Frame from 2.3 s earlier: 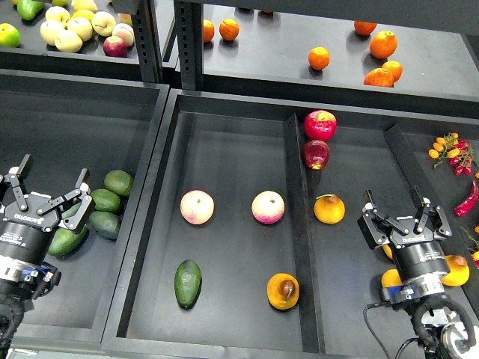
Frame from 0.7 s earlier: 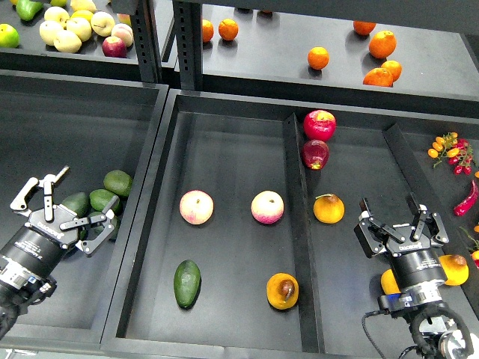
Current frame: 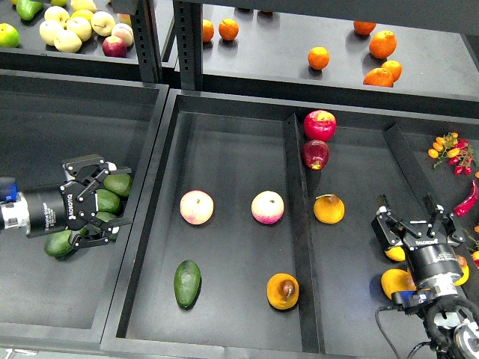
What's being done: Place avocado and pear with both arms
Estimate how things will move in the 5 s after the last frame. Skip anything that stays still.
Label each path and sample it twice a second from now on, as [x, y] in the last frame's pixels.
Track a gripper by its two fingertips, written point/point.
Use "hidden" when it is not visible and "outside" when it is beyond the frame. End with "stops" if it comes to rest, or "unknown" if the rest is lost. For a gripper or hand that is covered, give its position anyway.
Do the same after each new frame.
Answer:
robot's left gripper: [131, 179]/[130, 225] [158, 198]/[133, 231] [185, 226]/[150, 245] [193, 261]/[155, 274] [206, 280]/[167, 288] [208, 280]/[169, 281] [209, 281]/[170, 279] [198, 285]/[159, 281] [185, 272]/[146, 270] [179, 271]/[141, 270] [184, 265]/[145, 265]
robot's right gripper: [424, 203]/[384, 201] [426, 199]/[386, 197] [433, 203]/[393, 199] [436, 187]/[397, 182] [437, 184]/[398, 178] stops

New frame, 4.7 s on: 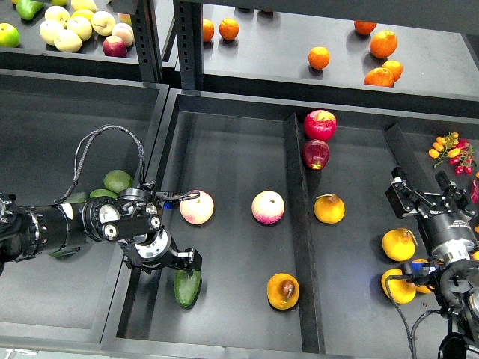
dark green avocado: [188, 283] [188, 283] [188, 283] [188, 283] [186, 284] [184, 286] [186, 288] [192, 290] [197, 289] [200, 280] [209, 252]
robot's left gripper: [182, 269]/[143, 268] [185, 258]/[147, 260] [188, 264]/[150, 268] [187, 274]/[149, 279] [186, 277]/[151, 282] [184, 278]/[154, 283] [184, 281]/[162, 286] [188, 286]/[178, 290] [191, 286]/[185, 288] [195, 272]/[188, 274] [205, 244]/[199, 247]

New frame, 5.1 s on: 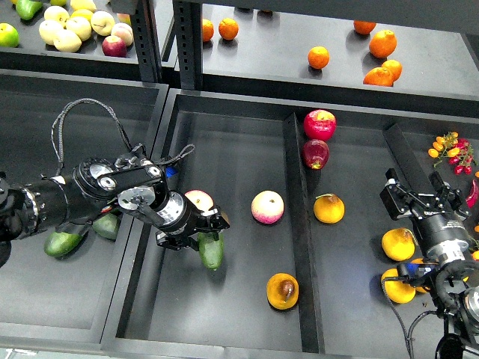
dark green avocado: [211, 247] [175, 230] [138, 216] [111, 217] [85, 240] [66, 274] [59, 296] [63, 300] [67, 302] [63, 302] [55, 302]
robot's left gripper: [199, 241]/[193, 244] [154, 223]/[147, 226] [123, 211]/[117, 215] [87, 221]/[81, 225] [70, 244]/[62, 248] [56, 275]/[48, 279] [56, 294]/[47, 299] [71, 295]/[49, 306] [72, 290]/[37, 305] [77, 275]/[36, 293] [71, 241]/[30, 262]

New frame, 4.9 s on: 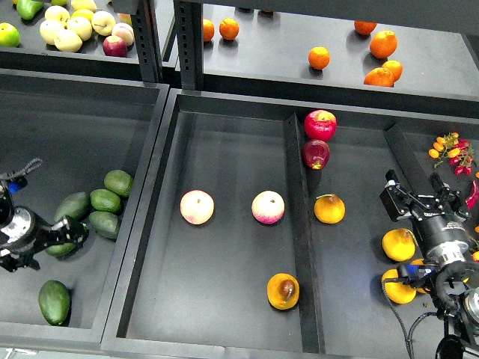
robot's left gripper: [73, 257]/[32, 276] [72, 175]/[42, 205] [99, 125]/[95, 167] [106, 106]/[131, 146] [98, 85]/[137, 120] [123, 92]/[160, 126] [131, 91]/[169, 124] [138, 94]/[175, 127] [146, 96]/[183, 130] [148, 98]/[185, 132] [151, 98]/[186, 131]
robot's right gripper: [430, 183]/[392, 178] [423, 183]/[385, 180] [390, 182]/[352, 187] [363, 194]/[331, 215] [344, 216]/[316, 243] [352, 232]/[325, 261] [347, 198]/[317, 226] [359, 211]/[356, 256] [319, 252]/[323, 297] [307, 258]/[312, 302] [298, 261]/[303, 303]

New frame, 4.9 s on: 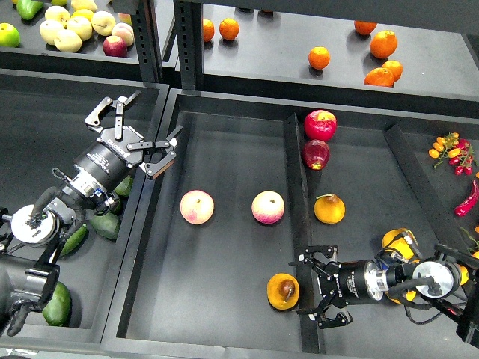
yellow pear with brown top: [283, 291] [283, 291] [283, 291] [282, 291] [279, 288] [275, 284] [315, 250] [348, 260] [366, 306] [366, 310] [364, 310]
robot's right gripper: [298, 260]/[303, 303] [294, 263]/[299, 304] [293, 264]/[297, 299] [292, 266]/[294, 292] [286, 275]/[287, 284] [285, 269]/[285, 277] [309, 233]/[308, 241] [369, 241]/[368, 249] [379, 296]/[379, 306] [379, 298]/[379, 308] [379, 288]/[380, 322]

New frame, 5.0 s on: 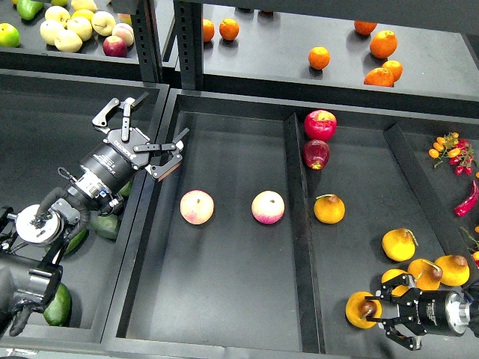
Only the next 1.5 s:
robot's left gripper: [158, 100]/[192, 135] [158, 102]/[193, 136] [151, 108]/[186, 142] [110, 119]/[149, 145]
robot's right gripper: [380, 287]/[380, 323] [387, 264]/[383, 304] [377, 163]/[347, 190] [330, 161]/[297, 175]

